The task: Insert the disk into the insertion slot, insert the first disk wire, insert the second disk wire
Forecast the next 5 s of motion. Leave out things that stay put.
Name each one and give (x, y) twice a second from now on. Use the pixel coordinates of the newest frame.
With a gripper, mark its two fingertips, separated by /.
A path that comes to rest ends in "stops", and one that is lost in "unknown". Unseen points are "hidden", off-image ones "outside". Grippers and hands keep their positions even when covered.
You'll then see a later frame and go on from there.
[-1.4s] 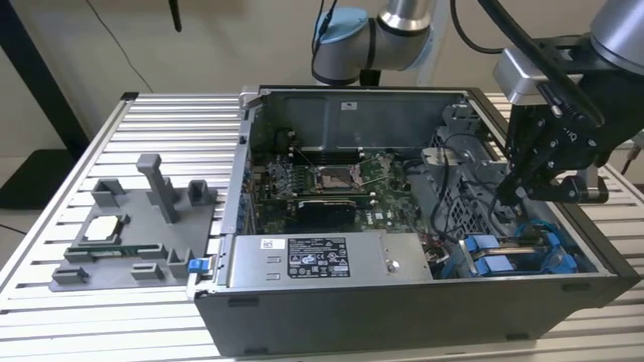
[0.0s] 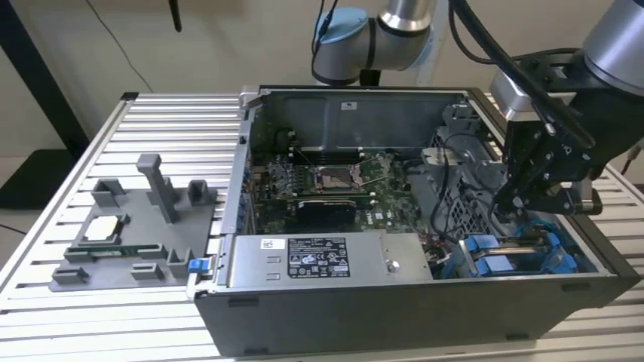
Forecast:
gripper: (504, 206)/(504, 206) (503, 207)/(503, 207) (503, 207)/(503, 207) (502, 209)/(502, 209) (501, 211)/(501, 211) (500, 213)/(500, 213) (498, 214)/(498, 214) (502, 217)/(502, 217) (506, 220)/(506, 220) (509, 225)/(509, 225) (511, 226)/(511, 226)

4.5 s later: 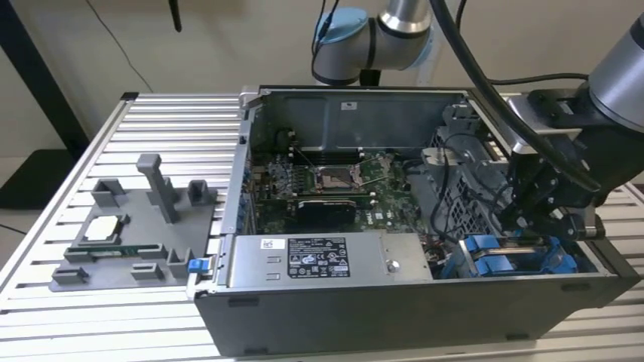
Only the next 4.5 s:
gripper: (509, 225)/(509, 225) (511, 226)/(511, 226) (512, 228)/(512, 228) (515, 230)/(515, 230) (516, 231)/(516, 231) (515, 232)/(515, 232) (514, 233)/(514, 233) (507, 195)/(537, 261) (515, 183)/(548, 250) (521, 173)/(556, 240)

